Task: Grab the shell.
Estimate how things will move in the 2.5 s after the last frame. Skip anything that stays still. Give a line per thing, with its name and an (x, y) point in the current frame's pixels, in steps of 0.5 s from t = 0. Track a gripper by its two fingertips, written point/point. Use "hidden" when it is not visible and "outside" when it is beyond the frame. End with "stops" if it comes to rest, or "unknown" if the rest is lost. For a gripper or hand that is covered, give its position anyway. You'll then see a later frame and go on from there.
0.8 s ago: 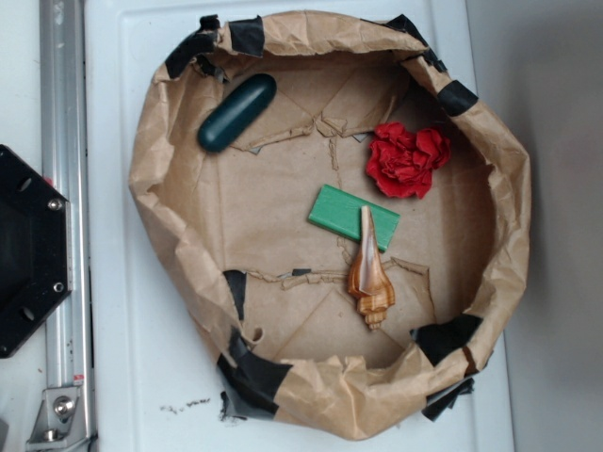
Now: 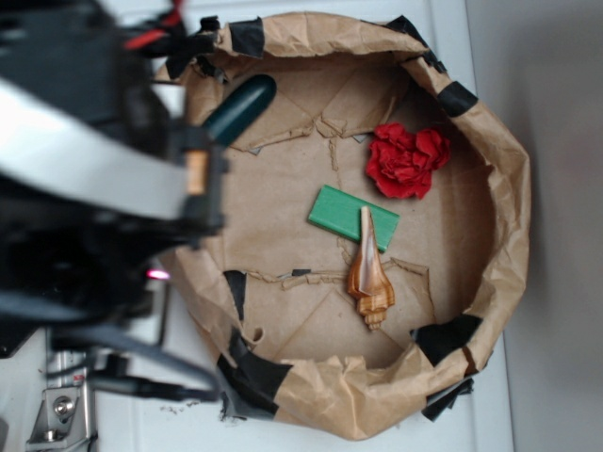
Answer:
black robot gripper: (151, 127)/(132, 273) (221, 152)/(200, 281) (291, 176)/(268, 290) (355, 207)/(331, 301) (365, 228)/(346, 297) (329, 199)/(320, 250)

